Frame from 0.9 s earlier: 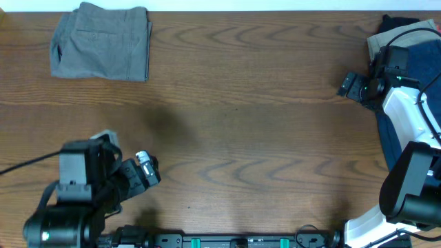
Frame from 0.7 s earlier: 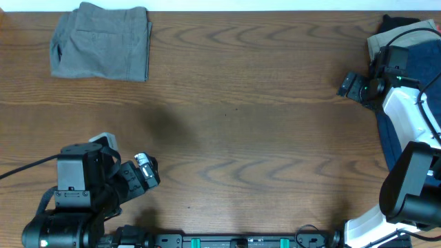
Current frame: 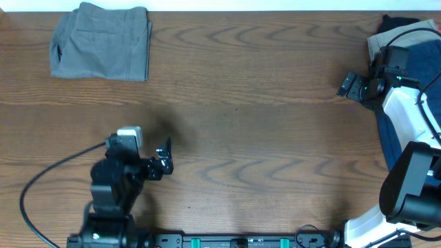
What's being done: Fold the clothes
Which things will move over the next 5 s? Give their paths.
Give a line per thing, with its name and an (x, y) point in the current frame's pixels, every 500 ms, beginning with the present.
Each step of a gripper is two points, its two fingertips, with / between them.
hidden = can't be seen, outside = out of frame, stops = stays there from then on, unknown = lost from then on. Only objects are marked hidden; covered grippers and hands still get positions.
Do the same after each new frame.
robot's left gripper: (135, 138)/(170, 139) (132, 140)/(166, 142) (125, 139)/(161, 141) stops
robot's right gripper: (344, 88)/(374, 101) (344, 88)/(374, 101) (344, 88)/(374, 101) (344, 88)/(374, 101) (344, 88)/(374, 101) (344, 87)/(374, 100) (338, 58)/(376, 68) (343, 80)/(387, 86) (327, 123)/(366, 124) (314, 133)/(351, 129) (322, 137)/(358, 138)

